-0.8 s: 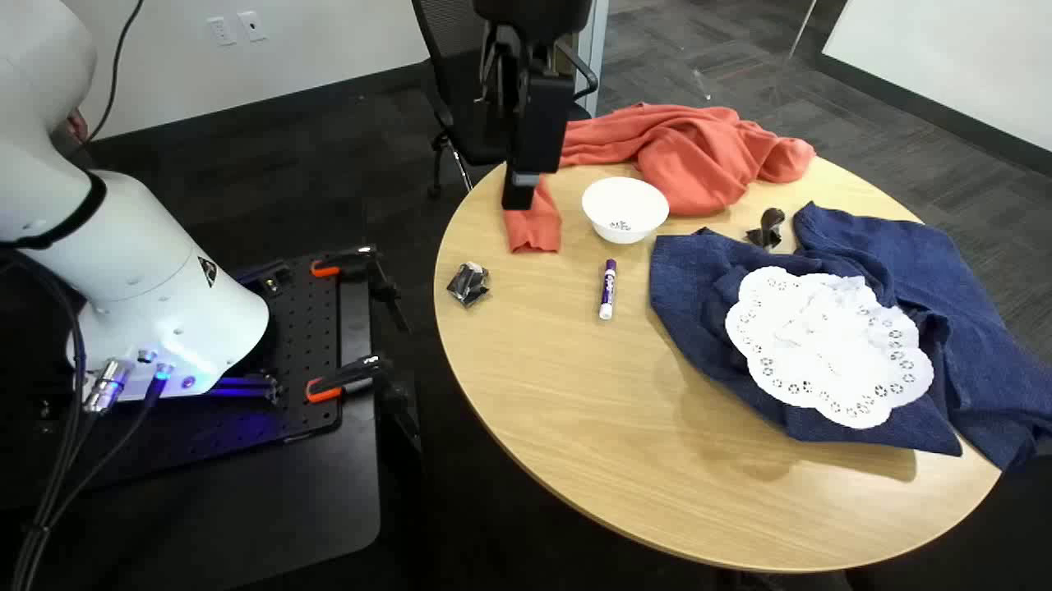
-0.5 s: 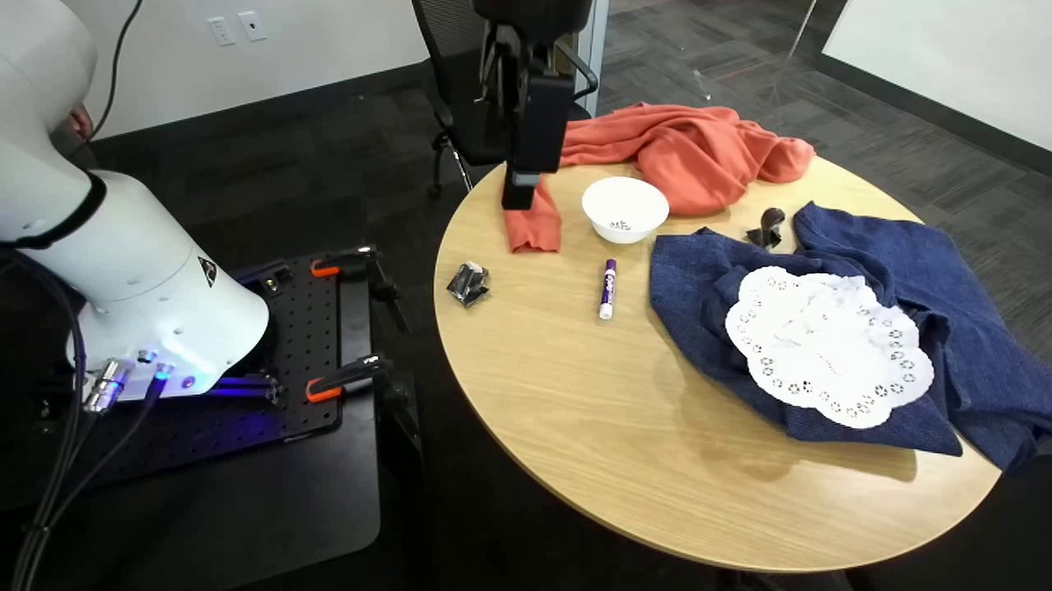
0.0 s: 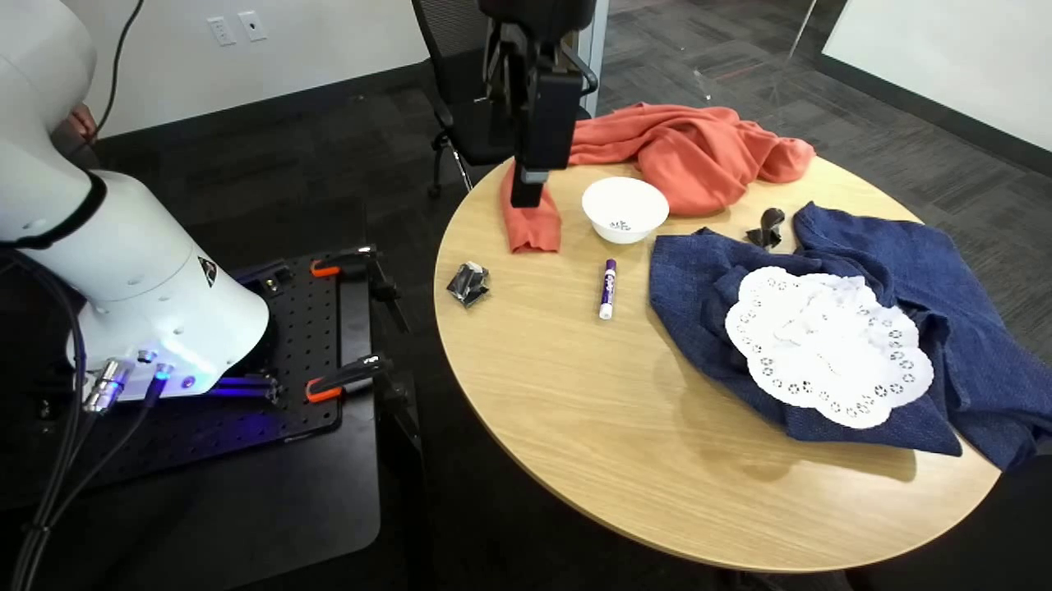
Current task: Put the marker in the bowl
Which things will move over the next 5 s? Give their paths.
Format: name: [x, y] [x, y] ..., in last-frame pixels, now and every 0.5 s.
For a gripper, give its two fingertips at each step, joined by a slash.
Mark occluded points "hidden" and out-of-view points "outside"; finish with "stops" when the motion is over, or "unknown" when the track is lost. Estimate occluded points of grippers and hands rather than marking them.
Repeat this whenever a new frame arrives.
gripper: [530, 203]/[504, 148] [604, 186]/[545, 153] [627, 170]/[558, 152] [617, 166]/[549, 150] [627, 177]/[559, 165] [626, 215]/[564, 207] [626, 236]/[569, 226] [632, 257]/[576, 247] [635, 273]/[581, 264] [637, 283]/[584, 272] [629, 290]/[585, 280]

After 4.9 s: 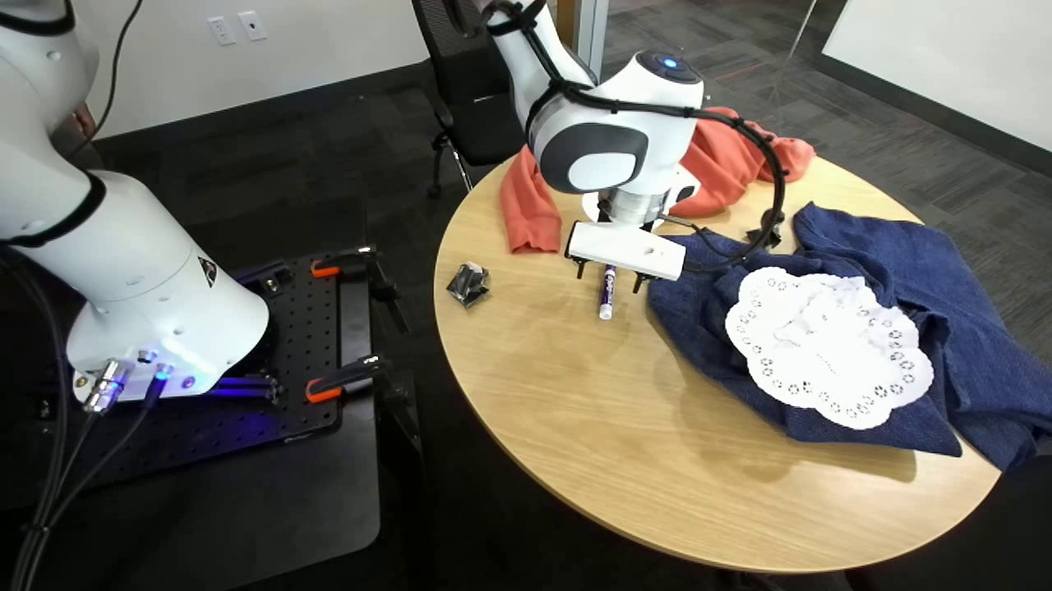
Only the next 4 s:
purple and white marker: [608, 289] [610, 287] [611, 284] [614, 247] [617, 204] [620, 165] [622, 184] [625, 193] [628, 199]
gripper: [634, 288]/[583, 276] [617, 292]/[594, 286] [615, 288]/[604, 286] [652, 246]/[640, 244] [654, 190]/[641, 191] [627, 170]/[616, 171] [625, 184]/[614, 185] [639, 189]/[618, 191] [657, 185]/[608, 188]

